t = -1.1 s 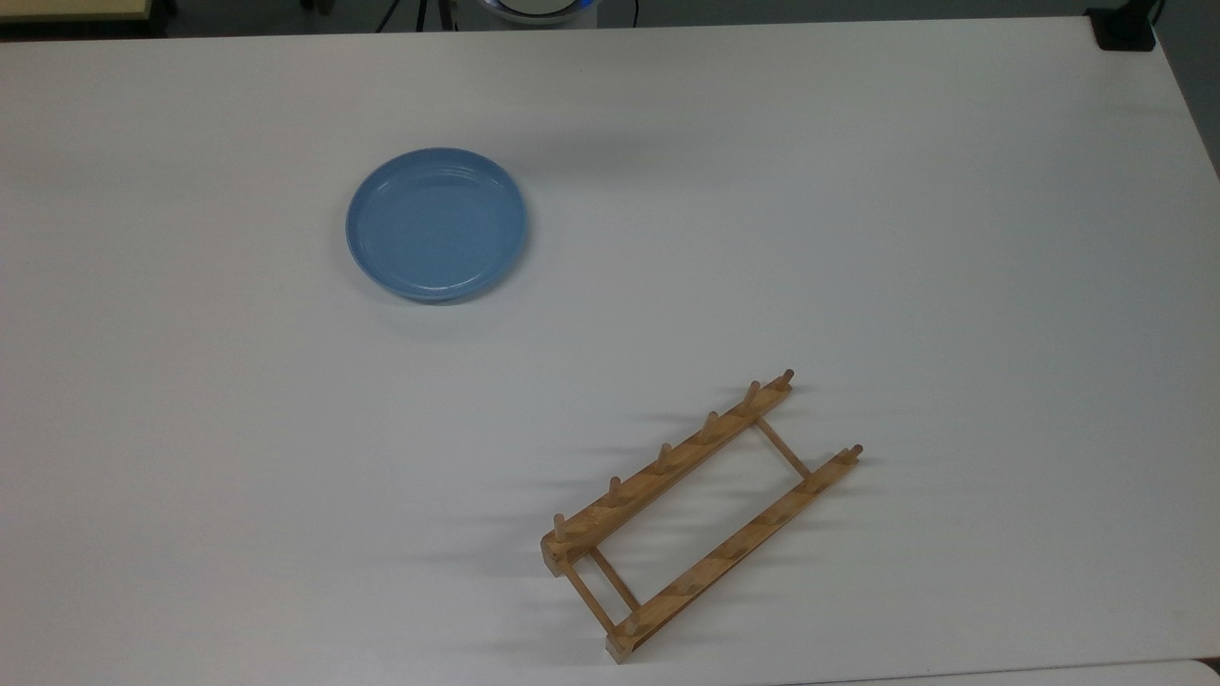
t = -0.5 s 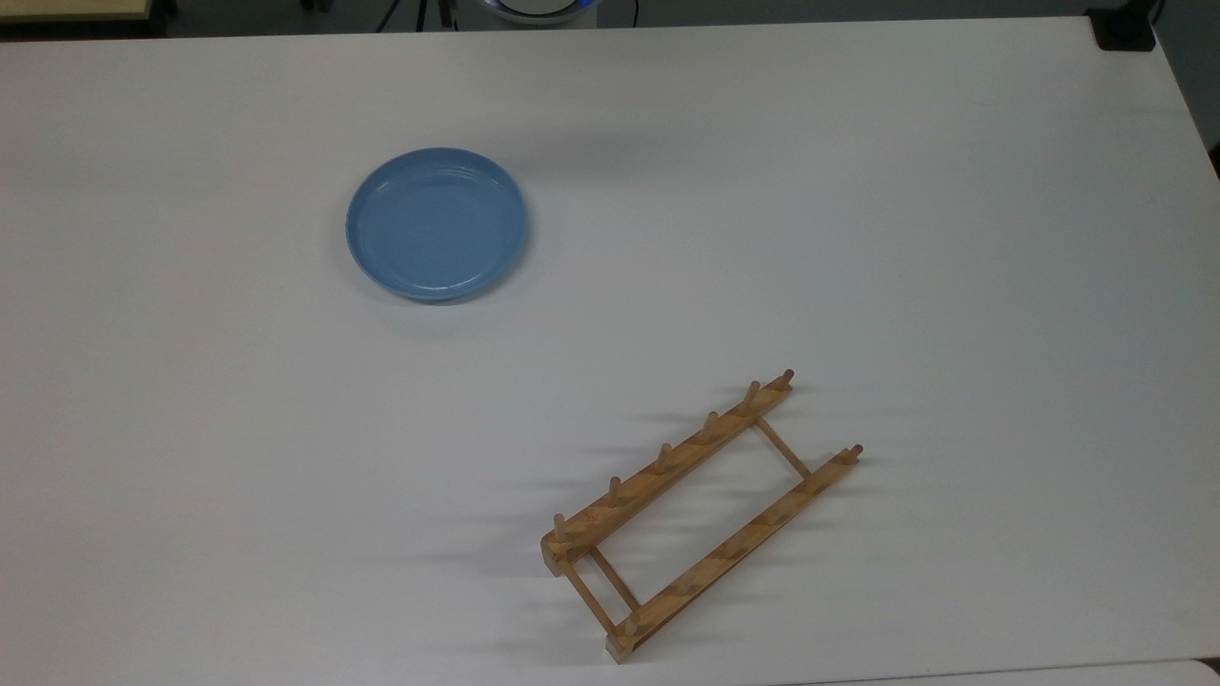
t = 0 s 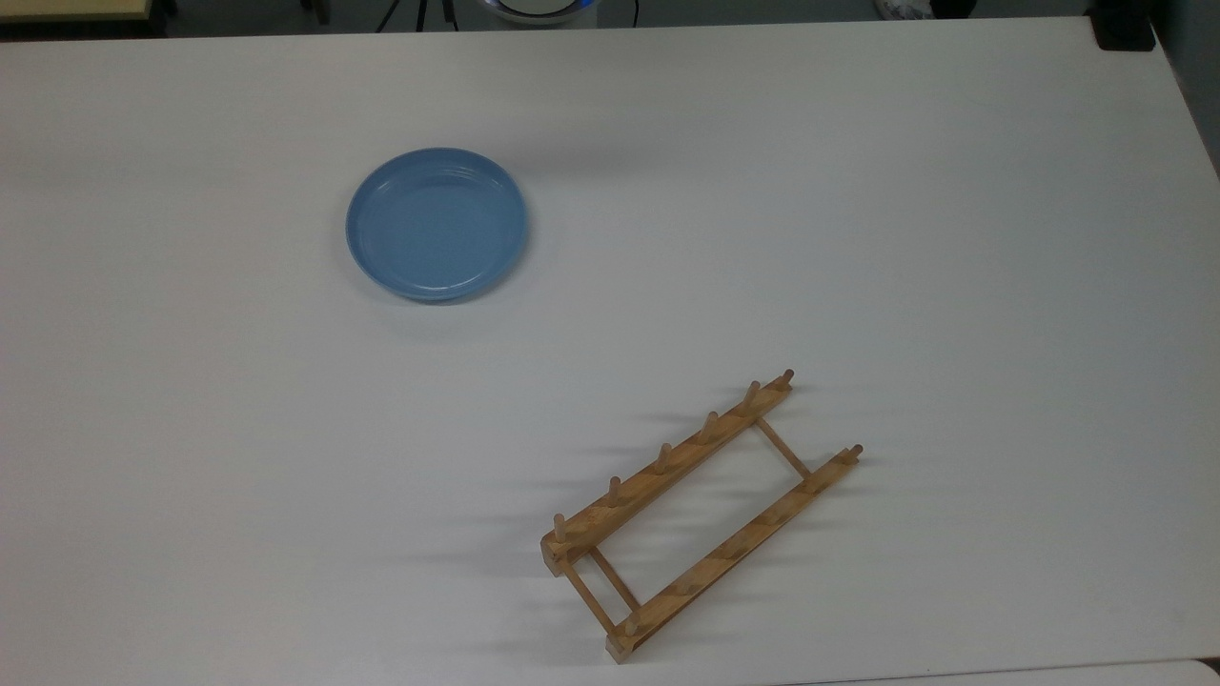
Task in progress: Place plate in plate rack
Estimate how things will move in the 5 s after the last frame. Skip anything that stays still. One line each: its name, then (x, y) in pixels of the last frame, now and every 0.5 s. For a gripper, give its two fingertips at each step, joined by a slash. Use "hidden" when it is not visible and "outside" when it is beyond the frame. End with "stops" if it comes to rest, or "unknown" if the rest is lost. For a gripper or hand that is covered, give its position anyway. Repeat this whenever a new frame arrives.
blue plate: (437, 225) (437, 225) (437, 225) (436, 225) (433, 226) (437, 247) (437, 256) (412, 245) (434, 261) (481, 344) (539, 417)
black two-finger gripper: outside (278, 72)/(392, 56) (255, 174)/(357, 165) (285, 230)/(369, 220) (318, 247)/(356, 245) (340, 254)/(353, 254) (336, 256)/(349, 256) (295, 232)/(309, 234) (294, 231)/(311, 233) (352, 261)/(373, 265) (426, 307)/(445, 312)

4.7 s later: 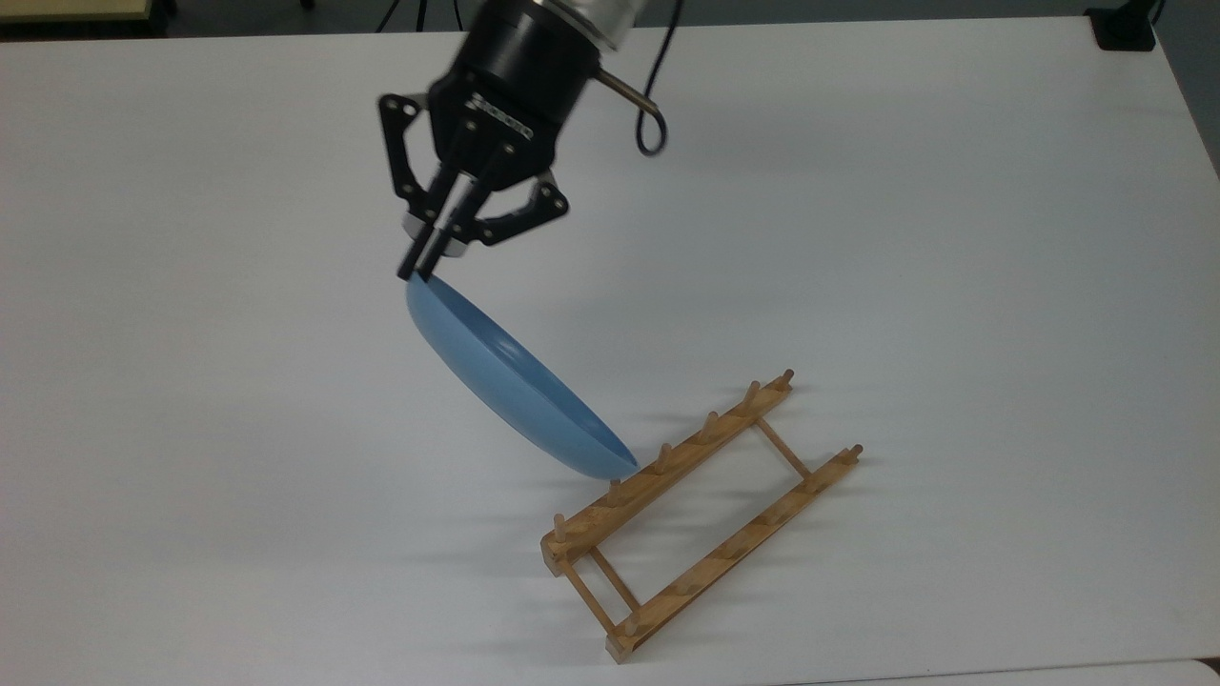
blue plate: (520, 377) (551, 443) (581, 503) (606, 539) (625, 550) stops
black two-finger gripper: (402, 276)/(421, 280) (441, 328)/(460, 333) (479, 381)/(498, 386) (511, 423)/(528, 427) (531, 438)/(548, 444) (513, 414)/(577, 463) (487, 347)/(592, 427) (442, 205)/(548, 283) (463, 0)/(572, 57) outside outside

